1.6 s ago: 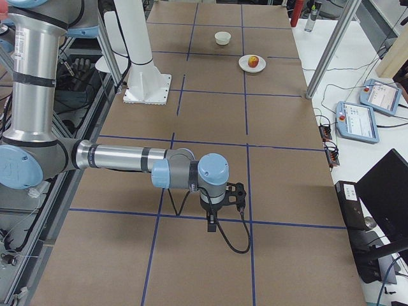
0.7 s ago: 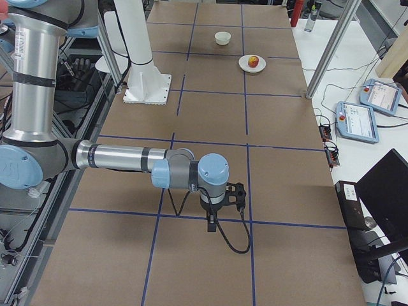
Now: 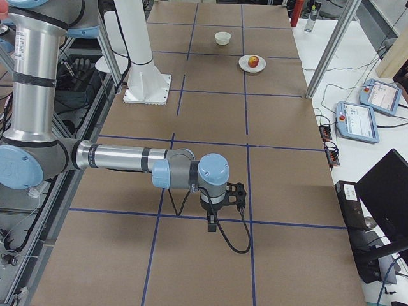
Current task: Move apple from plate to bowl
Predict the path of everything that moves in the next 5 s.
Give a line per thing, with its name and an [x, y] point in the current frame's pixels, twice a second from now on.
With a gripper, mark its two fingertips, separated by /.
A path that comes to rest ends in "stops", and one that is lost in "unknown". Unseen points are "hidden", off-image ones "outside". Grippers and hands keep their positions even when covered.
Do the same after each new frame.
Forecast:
red and yellow apple: [253, 62] [253, 62] [253, 62] [253, 62] [253, 62] [254, 60] [256, 54] [255, 47] [245, 34] [234, 21] [227, 26]
robot's left gripper: [244, 0]/[243, 5] [251, 25]/[251, 31] [252, 44]/[254, 51] [253, 53]/[256, 60] [251, 59]/[253, 66] [250, 62]/[252, 69] [251, 63]/[253, 69] [255, 49]/[257, 54] [245, 27]/[246, 33] [231, 22]/[231, 27] [225, 30]/[225, 34]

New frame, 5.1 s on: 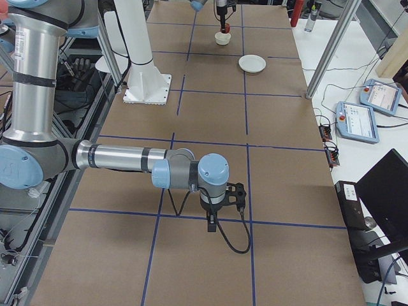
red and yellow apple: [225, 28] [224, 31] [223, 35] stops
robot's left gripper: [223, 32]/[223, 36] [220, 37]/[220, 41] [220, 38]/[220, 42] [220, 37]/[220, 42] [222, 34]/[221, 39] [233, 14]/[230, 21] outside outside/[223, 0] stops

